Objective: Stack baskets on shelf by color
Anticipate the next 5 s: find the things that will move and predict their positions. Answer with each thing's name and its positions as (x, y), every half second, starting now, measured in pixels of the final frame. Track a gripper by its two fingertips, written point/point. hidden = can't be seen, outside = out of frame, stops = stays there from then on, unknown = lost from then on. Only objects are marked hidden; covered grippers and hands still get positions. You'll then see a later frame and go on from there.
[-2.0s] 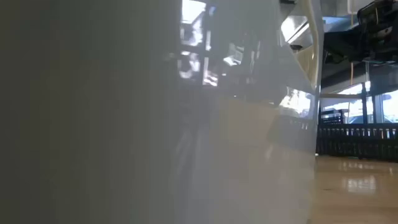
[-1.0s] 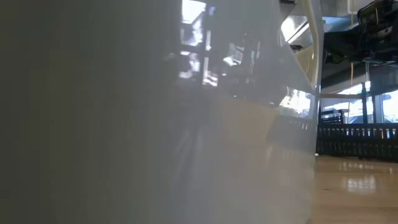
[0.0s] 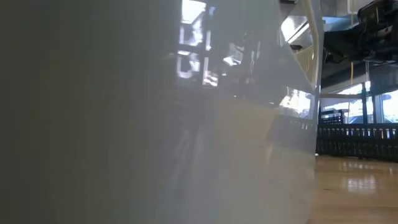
white plastic basket with handle slots: hidden hidden hidden hidden hidden hidden hidden hidden hidden (322, 128) (302, 68)
black robot gripper: (315, 37)/(318, 42) outside outside outside (303, 34)/(271, 28) (295, 71)/(266, 65) outside outside outside outside outside

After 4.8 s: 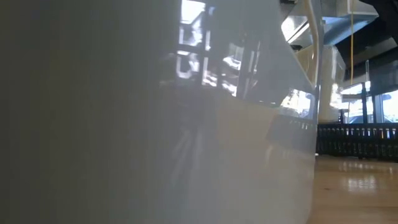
white plastic basket with handle slots: (312, 84) (288, 45) (286, 40) (314, 50) (325, 68) (332, 73) (335, 74) (336, 75) (336, 75) (335, 75) (333, 76)
black robot gripper: outside outside (274, 31)/(276, 31) (316, 41)/(318, 41) (326, 56)/(328, 57) (330, 64)/(332, 64) (325, 65)/(339, 65) (323, 38)/(333, 38) (332, 44)/(335, 44) (333, 63)/(337, 63) (326, 68)/(330, 68)

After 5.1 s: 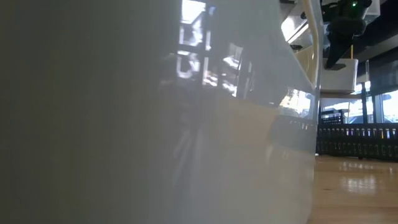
black robot gripper: (326, 68)/(330, 68) (323, 55)/(326, 55) (298, 19)/(302, 19) outside outside outside outside outside outside outside outside

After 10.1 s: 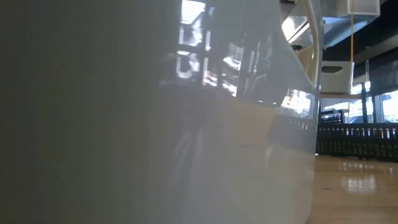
black robot gripper: outside outside outside outside outside (280, 53)/(283, 53) (291, 63)/(294, 63) (291, 68)/(294, 68) (286, 65)/(289, 65) (278, 57)/(282, 57) (270, 48)/(274, 48)

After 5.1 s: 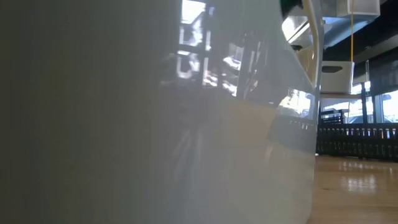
black robot gripper: (269, 47)/(272, 47) (272, 59)/(275, 59) (273, 62)/(277, 62) (274, 62)/(277, 62) outside outside outside outside outside outside outside

